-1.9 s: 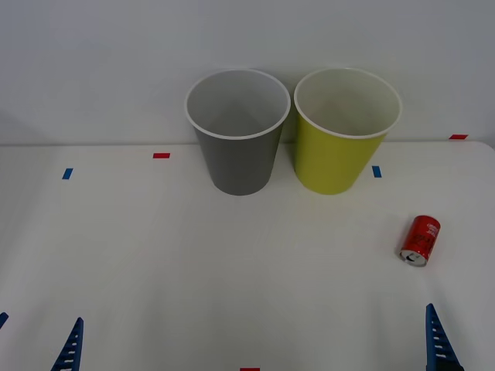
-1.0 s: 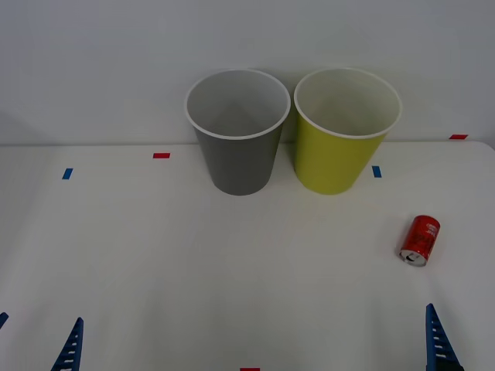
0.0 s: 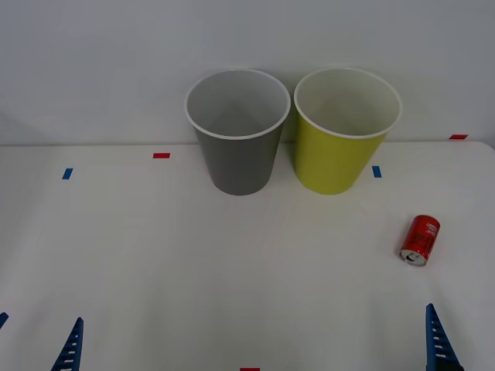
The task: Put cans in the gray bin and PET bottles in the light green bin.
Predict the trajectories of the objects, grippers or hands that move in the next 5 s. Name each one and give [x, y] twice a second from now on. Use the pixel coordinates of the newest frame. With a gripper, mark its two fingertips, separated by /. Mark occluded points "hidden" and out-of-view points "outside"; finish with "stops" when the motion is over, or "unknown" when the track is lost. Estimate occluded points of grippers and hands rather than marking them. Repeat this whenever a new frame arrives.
robot's right gripper: [430, 308]/outside [430, 308]/outside [430, 308]/outside [430, 308]/outside [422, 311]/[493, 310] [431, 286]/outside [441, 269]/outside [437, 255]/outside [429, 242]/[485, 262] [422, 233]/[472, 257] [421, 227]/[468, 250]

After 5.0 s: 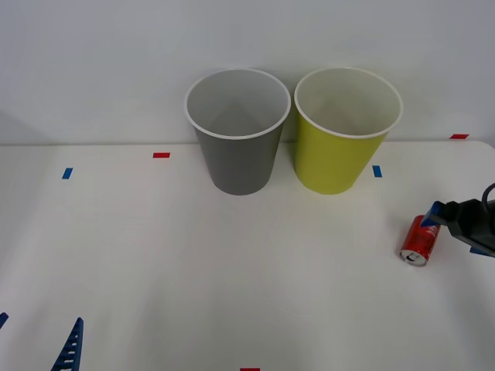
red soda can: [420, 240] [420, 240] [420, 240] [420, 240] [420, 240] [420, 240] [422, 233] [424, 225] [427, 215] [439, 190] [452, 165]
robot's right gripper: [421, 227]/[468, 250] [409, 229]/[452, 252] [407, 224]/[448, 247] [404, 232]/[445, 253] [396, 229]/[436, 250] [397, 234]/[426, 249] [411, 240]/[412, 241] [409, 233]/[410, 233] [414, 215]/[414, 215] [418, 195]/[419, 195] [433, 161]/[434, 161]

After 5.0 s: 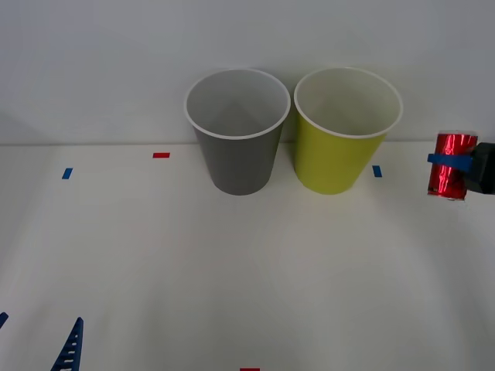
red soda can: [452, 165] [447, 104] [382, 50] [311, 28] [277, 22] [261, 22] [258, 30] [253, 31] [251, 61] [253, 120] hidden
robot's right gripper: [433, 161]/[434, 161] [428, 95]/[429, 95] [362, 41]/[364, 41] [291, 10]/[292, 9] [258, 10]/[259, 10] [240, 12]/[241, 12] [240, 21]/[241, 20] [239, 19]/[240, 19] [230, 22]/[231, 22] [217, 27]/[245, 13] [207, 33]/[255, 8]

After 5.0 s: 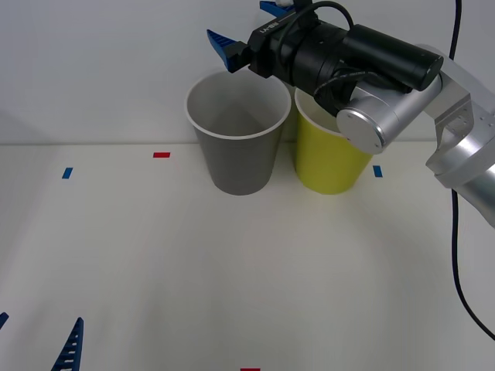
robot's right gripper: [207, 33]/[255, 8] [233, 21]/outside [305, 26]/[365, 10] [356, 91]/[415, 80] [372, 133]/[430, 127] [371, 162]/[430, 157] [378, 208]/[437, 198] [397, 248]/[458, 236] [426, 295]/[491, 284] [441, 313]/outside [441, 313]/outside

